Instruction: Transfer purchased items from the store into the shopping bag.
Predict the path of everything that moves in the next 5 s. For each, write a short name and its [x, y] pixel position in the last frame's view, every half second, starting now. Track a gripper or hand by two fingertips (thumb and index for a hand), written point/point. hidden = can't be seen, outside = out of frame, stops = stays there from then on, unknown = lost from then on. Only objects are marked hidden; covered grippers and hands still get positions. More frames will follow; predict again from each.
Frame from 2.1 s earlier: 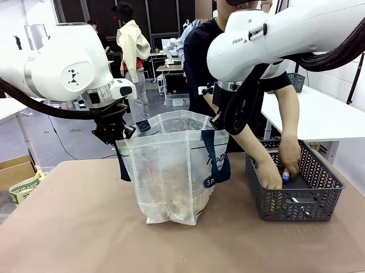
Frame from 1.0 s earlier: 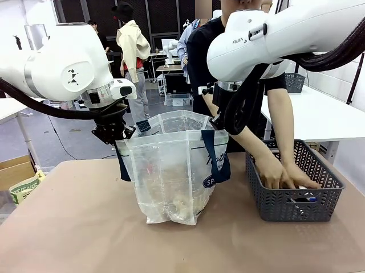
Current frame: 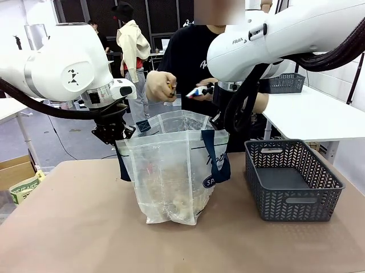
dark gray perforated basket: [293, 181] [293, 181] [293, 181] [293, 181] [293, 181] [293, 181] [293, 180] [291, 176] [294, 124] [302, 115] [311, 105]
white marker with blue cap: [200, 92] [186, 142] [172, 192] [170, 199] [170, 199] [170, 199] [170, 199] [170, 199] [169, 198] hidden hidden
small yellow and black tool: [169, 88] [175, 132] [181, 177] [185, 187] [185, 187] [185, 187] [185, 187] [185, 187] [185, 186] hidden hidden
hand on the left: [173, 85]/[172, 96] [173, 94]/[168, 109] [172, 103]/[163, 122] [181, 72]/[176, 85] outside outside outside outside [240, 144]/[238, 151] [267, 123]/[270, 129] [293, 101]/[301, 108]
hand on the right: [197, 85]/[194, 97] [189, 87]/[183, 103] [181, 89]/[173, 109] [213, 93]/[209, 108] [257, 143]/[259, 152] [260, 144]/[263, 152] [258, 135]/[263, 141] [275, 136]/[272, 147] [270, 99]/[271, 107] outside outside
robot's left gripper: [123, 154]/[122, 154] [123, 154]/[122, 154] [123, 154]/[122, 154] [123, 154]/[122, 154] [123, 154]/[122, 154] [123, 154]/[122, 154] [123, 154]/[122, 154] [123, 154]/[122, 154] [125, 151]/[125, 151] [135, 147]/[134, 147] [148, 144]/[147, 144]
robot's right gripper: [224, 142]/[223, 142] [224, 142]/[223, 142] [224, 142]/[223, 142] [224, 142]/[223, 142] [224, 142]/[223, 142] [224, 142]/[223, 142] [224, 142]/[223, 142] [224, 142]/[223, 142] [222, 142]/[221, 142] [213, 138]/[213, 138] [199, 132]/[198, 132]

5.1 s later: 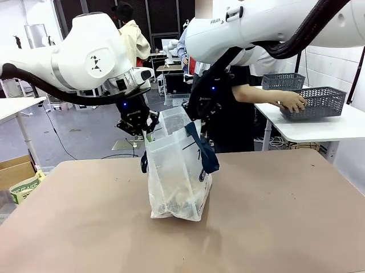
dark gray perforated basket: [313, 104] [325, 106] [328, 107] stops
dark gray perforated basket: [283, 83] [283, 83] [283, 83] [283, 83] [283, 83] [283, 83] [283, 83] [283, 83] [281, 85] [294, 91] [305, 95]
hand on the left: [299, 97]/[307, 104] [313, 99]/[322, 106] [291, 113]/[292, 119] [259, 131]/[250, 135] [255, 139]/[244, 140] [250, 144]/[241, 147] [244, 150]/[237, 154] [240, 154]/[234, 159] [240, 154]/[234, 159] [241, 152]/[235, 157] [242, 151]/[236, 156]
hand on the right: outside outside outside outside outside outside outside [261, 77]/[264, 78] [277, 80]/[276, 85] [288, 86]/[287, 92] [295, 89]/[293, 96]
robot's left gripper: [150, 143]/[149, 143] [164, 145]/[164, 145] [167, 146]/[166, 146] [170, 140]/[170, 141] [171, 140]/[170, 140] [171, 141]/[170, 142] [181, 138]/[169, 141] [192, 129]/[168, 135] [194, 124]/[168, 132] stops
robot's right gripper: [196, 132]/[195, 132] [187, 132]/[187, 132] [187, 132]/[187, 132] [184, 133]/[184, 133] [180, 133]/[179, 133] [178, 133]/[178, 133] [178, 134]/[178, 134] [179, 134]/[178, 134] [179, 135]/[178, 135] stops

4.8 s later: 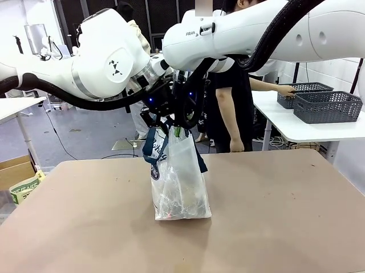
hand on the left: [242, 151]/[237, 156] [242, 151]/[236, 156] [240, 153]/[234, 158] [240, 154]/[235, 159] [238, 155]/[232, 160] outside outside outside [213, 144]/[213, 152] [211, 143]/[213, 151] [210, 144]/[213, 152]
hand on the right: [295, 90]/[294, 96] [295, 88]/[291, 96] outside outside outside outside outside outside [214, 135]/[211, 143] [213, 133]/[208, 140] [213, 134]/[208, 141]
robot's left gripper: [194, 123]/[169, 132] [194, 133]/[169, 141] [191, 139]/[173, 144] [185, 141]/[178, 143] [178, 141]/[177, 142] [176, 142]/[175, 142] [172, 142]/[171, 142] stops
robot's right gripper: [177, 136]/[177, 136] [177, 137]/[177, 137] [177, 136]/[177, 136] [177, 136]/[176, 136] [175, 135]/[175, 135] [185, 130]/[174, 129] [206, 127]/[185, 122] [236, 117]/[217, 117] [248, 115]/[239, 125] stops

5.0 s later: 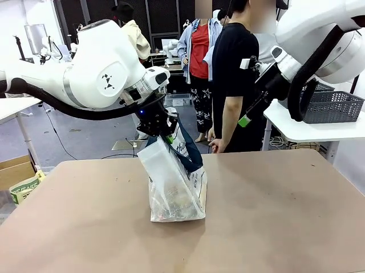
translucent shopping bag with navy handles: [175, 169] [173, 168] [139, 156] [108, 156] [78, 163] [54, 170] [53, 172] stops
hand on the left: [210, 144]/[213, 152] [211, 144]/[213, 152] [212, 145]/[214, 152] [212, 144]/[214, 151] [212, 142]/[214, 150] [212, 141]/[214, 149] [210, 140]/[213, 149] [210, 139]/[212, 148] [210, 139]/[212, 147] stops
robot's left gripper: [172, 142]/[171, 142] [168, 139]/[167, 139] [137, 119]/[136, 119] [98, 111]/[97, 111] [64, 129]/[63, 129] [52, 144]/[51, 143] [50, 146]/[49, 146] [50, 147]/[49, 146] [58, 147]/[45, 144] [63, 142]/[38, 137] [62, 135]/[35, 129]

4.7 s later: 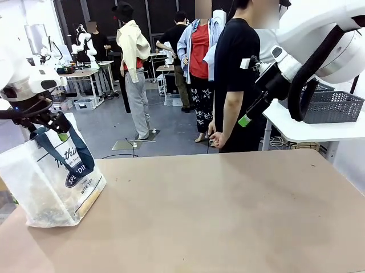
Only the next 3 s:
hand on the left: [210, 138]/[213, 145] [212, 137]/[215, 144] [214, 136]/[217, 143] stops
hand on the right: [213, 130]/[209, 136] [215, 129]/[210, 135] [216, 128]/[212, 134] [218, 128]/[214, 134] [220, 127]/[217, 134] [219, 128]/[215, 134] [218, 129]/[214, 135]
robot's left gripper: [64, 140]/[37, 135] [61, 131]/[33, 124] [86, 118]/[64, 110] [119, 117]/[108, 109] [130, 115]/[124, 108] stops

